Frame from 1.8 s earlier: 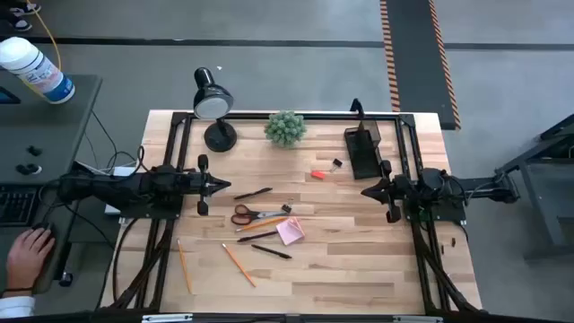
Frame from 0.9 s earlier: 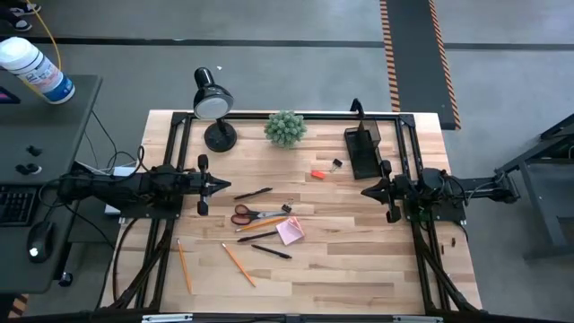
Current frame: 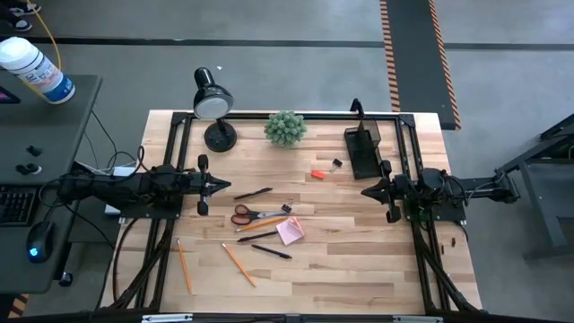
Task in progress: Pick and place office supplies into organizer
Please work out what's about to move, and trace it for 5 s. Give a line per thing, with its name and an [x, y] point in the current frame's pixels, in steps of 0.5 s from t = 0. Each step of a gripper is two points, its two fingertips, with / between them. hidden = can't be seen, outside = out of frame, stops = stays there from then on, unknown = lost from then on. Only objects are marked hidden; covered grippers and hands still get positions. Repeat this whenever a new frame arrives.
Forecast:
robot's left gripper: [231, 184]/[231, 184] [231, 184]/[231, 184] [231, 184]/[231, 185] [231, 184]/[231, 184] [231, 184]/[231, 184] [231, 179]/[231, 179] [229, 171]/[229, 171] [221, 164]/[221, 164] [224, 160]/[224, 160] [226, 179]/[226, 179] [233, 190]/[233, 190]
robot's right gripper: [360, 193]/[360, 193] [360, 193]/[360, 193] [360, 193]/[360, 193] [360, 193]/[360, 193] [360, 193]/[360, 193] [361, 191]/[361, 191] [362, 191]/[362, 191] [367, 185]/[367, 185] [364, 169]/[364, 169] [353, 193]/[353, 193] [329, 185]/[329, 185]

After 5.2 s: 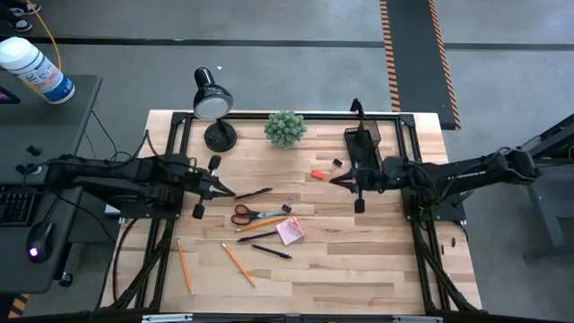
robot's right gripper: [328, 181]/[328, 181] [330, 165]/[330, 165] [323, 165]/[323, 165] [320, 163]/[320, 163] [325, 154]/[325, 154] [335, 163]/[335, 163] [336, 164]/[334, 162] [333, 165]/[330, 161] [333, 165]/[330, 162] [335, 167]/[332, 164] [335, 167]/[334, 167]

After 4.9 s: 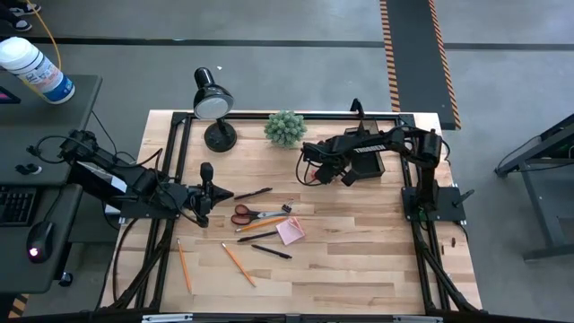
robot's right gripper: [335, 167]/[334, 167] [333, 165]/[333, 165] [325, 160]/[325, 160] [333, 166]/[333, 166] [331, 165]/[331, 165] [328, 166]/[326, 161] [329, 167]/[327, 164] [330, 167]/[329, 164] [330, 168]/[328, 165] [332, 170]/[331, 168] [334, 171]/[334, 169]

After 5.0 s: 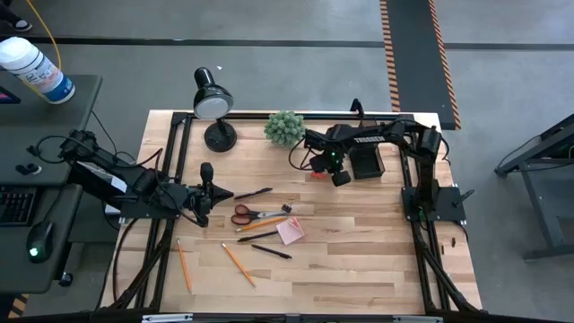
robot's right gripper: [334, 171]/[334, 169] [332, 168]/[330, 165] [331, 166]/[330, 164] [332, 171]/[331, 171] [328, 162]/[328, 162] [340, 135]/[340, 135] [350, 133]/[350, 133] [352, 132]/[352, 132] stops

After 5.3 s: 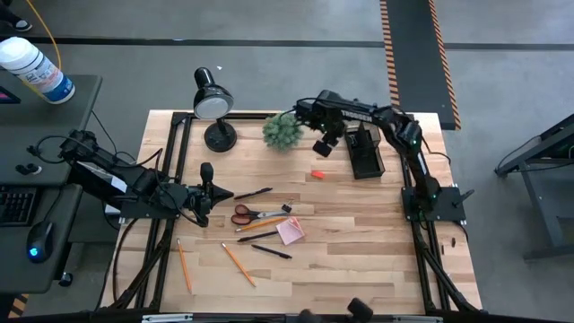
robot's right gripper: [339, 143]/[342, 138] [329, 147]/[331, 142] [312, 175]/[312, 169] [294, 204]/[292, 198] [304, 203]/[300, 199] [292, 205]/[290, 204] [293, 207]/[290, 205] [293, 205]/[290, 203] [293, 206]/[290, 204] [294, 207]/[291, 205] [296, 206]/[296, 206]

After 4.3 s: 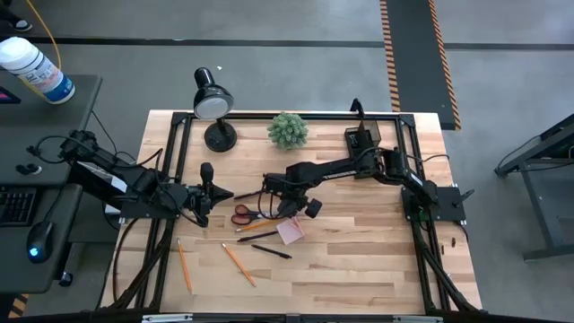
robot's right gripper: [294, 207]/[290, 205] [295, 206]/[295, 206] [296, 204]/[296, 204] [300, 190]/[300, 190] [318, 160]/[318, 160] [332, 130]/[332, 130] [355, 123]/[355, 123] [361, 134]/[361, 134] [357, 136]/[357, 136] [356, 136]/[358, 132] [345, 129]/[348, 125]

